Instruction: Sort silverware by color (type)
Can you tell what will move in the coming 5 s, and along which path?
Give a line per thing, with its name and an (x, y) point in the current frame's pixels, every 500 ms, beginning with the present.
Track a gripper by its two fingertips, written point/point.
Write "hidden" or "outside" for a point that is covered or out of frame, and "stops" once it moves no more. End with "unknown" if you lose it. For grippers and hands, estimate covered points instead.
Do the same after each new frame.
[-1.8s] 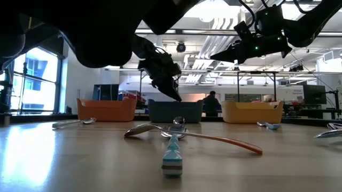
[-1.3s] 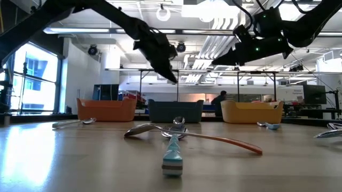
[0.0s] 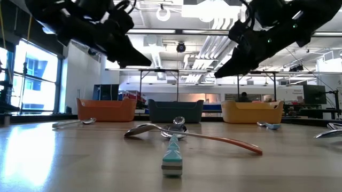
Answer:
silver spoon with gray handle: (332, 134) (332, 134) (332, 134) (332, 134) (333, 135) (336, 139) (336, 139) (319, 120) (287, 107) (255, 94) hidden
large shiny silver spoon: (337, 127) (337, 127) (337, 127) (337, 127) (337, 127) hidden hidden (313, 135) stops
robot's left gripper: (151, 64)/(151, 64) (140, 58)/(140, 58) (133, 60)/(133, 60) (130, 62)/(130, 62) (133, 63)/(133, 63) (133, 64)/(133, 64) (133, 65)/(133, 65) (132, 66)/(132, 66) (132, 66)/(132, 66) (132, 66)/(132, 66) (135, 67)/(135, 67)
robot's right gripper: (215, 76)/(215, 76) (222, 69)/(223, 71) (252, 76)/(253, 81) outside/(340, 105) outside/(331, 131) outside/(338, 145) outside/(334, 143) (315, 118)/(306, 120) (275, 96)/(270, 96) (237, 95)/(236, 94) (232, 110)/(231, 109)

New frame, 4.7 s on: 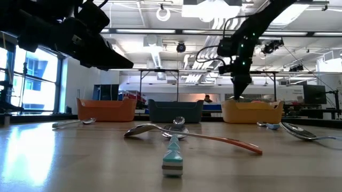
spoon with orange handle: (192, 136) (192, 136) (192, 136) (192, 136) (192, 136) (192, 136) (192, 136) (187, 136) (169, 135) (150, 112) (138, 74)
spoon with faceted teal handle: (173, 148) (173, 148) (173, 148) (173, 148) (173, 148) (173, 148) (173, 148) (173, 148) (166, 149) (160, 149) (158, 150)
robot's left gripper: (134, 66)/(134, 66) (134, 67)/(134, 67) (134, 67)/(134, 67) (139, 56)/(139, 56) (167, 89)/(159, 85) (172, 112)/(162, 113) (171, 120)/(161, 121) (167, 131)/(160, 132) (153, 136)/(152, 136) (146, 141)/(141, 142) (131, 96)/(130, 95)
robot's right gripper: (235, 99)/(235, 98) (233, 112)/(233, 111) (227, 95)/(229, 95) (207, 80)/(207, 80) (209, 79)/(209, 79) (210, 82)/(211, 82) (213, 85)/(213, 85) stops

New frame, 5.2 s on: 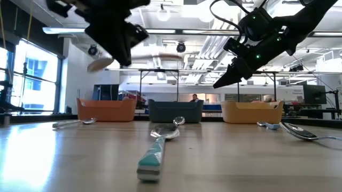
spoon with orange handle: (134, 59) (124, 69) (114, 79) (112, 94) (110, 105) hidden hidden hidden hidden hidden hidden
robot's left gripper: (127, 65)/(127, 65) (122, 71)/(122, 71) (112, 80)/(112, 80) (107, 100)/(107, 100) (106, 110)/(106, 110) (112, 99)/(109, 100) (114, 78)/(114, 78) (111, 65)/(111, 65) (114, 60)/(114, 60) (128, 67)/(128, 67) (128, 65)/(128, 65)

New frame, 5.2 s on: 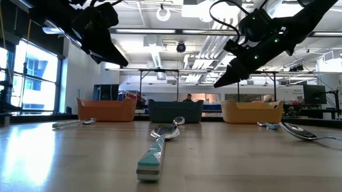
robot's left gripper: (128, 65)/(128, 65) (128, 64)/(128, 64) (129, 65)/(129, 65) (128, 67)/(128, 67) (125, 72)/(125, 71) (115, 81)/(116, 80) (107, 89)/(107, 88) (105, 91)/(108, 88) (111, 87)/(114, 84) (103, 92)/(110, 88) (94, 100)/(101, 98)
robot's right gripper: (214, 86)/(215, 86) (210, 80)/(210, 80) (206, 74)/(206, 74) (205, 73)/(205, 73) (204, 75)/(204, 75) (203, 77)/(203, 77) (203, 76)/(203, 76) (202, 76)/(202, 76) stops

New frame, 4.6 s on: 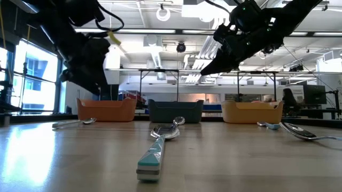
robot's left gripper: (100, 94)/(107, 90) (90, 105)/(98, 104) (86, 115)/(93, 116) (100, 104)/(105, 104) (118, 98)/(121, 97) (125, 101)/(126, 101) (133, 101)/(137, 98) (166, 89)/(169, 84) (159, 96)/(160, 95) (152, 103)/(153, 103) (144, 105)/(145, 105)
robot's right gripper: (201, 74)/(201, 74) (201, 74)/(201, 74) (201, 74)/(201, 74) (201, 74)/(201, 74) (201, 74)/(201, 74) (201, 74)/(201, 74) (201, 74)/(201, 74) (199, 64)/(199, 64) (205, 56)/(205, 56) (210, 62)/(210, 62) (210, 63)/(210, 63)

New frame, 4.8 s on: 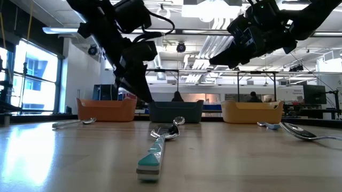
robot's left gripper: (149, 102)/(150, 101) (140, 107)/(140, 107) (135, 103)/(135, 103) (109, 98)/(109, 98) (87, 105)/(91, 105) (127, 76)/(132, 71) (167, 35)/(170, 28) (190, 65)/(190, 65) (168, 75)/(168, 75) (154, 78)/(154, 78) (151, 80)/(151, 80)
robot's right gripper: (210, 62)/(210, 62) (208, 61)/(208, 61) (207, 59)/(207, 59) (206, 56)/(206, 56) (207, 56)/(207, 56) (204, 45)/(204, 45) (239, 80)/(239, 80) (257, 94)/(257, 94) (256, 95)/(256, 95) (265, 95)/(266, 95) (266, 115)/(276, 114)

